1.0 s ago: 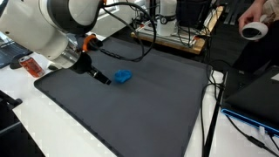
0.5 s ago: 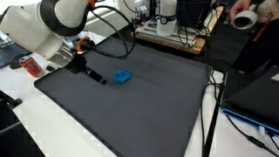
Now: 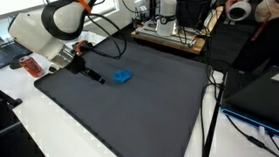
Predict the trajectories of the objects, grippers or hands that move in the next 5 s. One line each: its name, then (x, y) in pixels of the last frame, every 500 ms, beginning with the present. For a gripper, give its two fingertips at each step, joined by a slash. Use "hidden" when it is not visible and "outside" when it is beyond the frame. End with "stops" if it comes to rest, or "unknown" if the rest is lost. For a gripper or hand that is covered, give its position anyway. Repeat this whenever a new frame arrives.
white VR controller: (239, 10) (235, 5) (232, 1) hidden hidden hidden hidden hidden hidden hidden hidden
gripper: (95, 78)/(104, 82) (98, 78)/(105, 80) (101, 77)/(108, 76) (105, 74)/(112, 72) (109, 72)/(116, 70) (111, 71)/(119, 68) (112, 69)/(119, 66) (114, 67)/(122, 63) (115, 64)/(123, 62) (115, 61)/(124, 61) (118, 57)/(128, 59)

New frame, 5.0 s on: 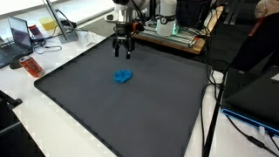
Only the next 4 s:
gripper: (118, 57)/(128, 59) (123, 55)/(135, 58) (127, 53)/(141, 58) (132, 56)/(145, 61) (131, 55)/(144, 60) (131, 49)/(145, 55) (118, 32)/(134, 39) (110, 27)/(127, 35) (112, 30)/(128, 38)

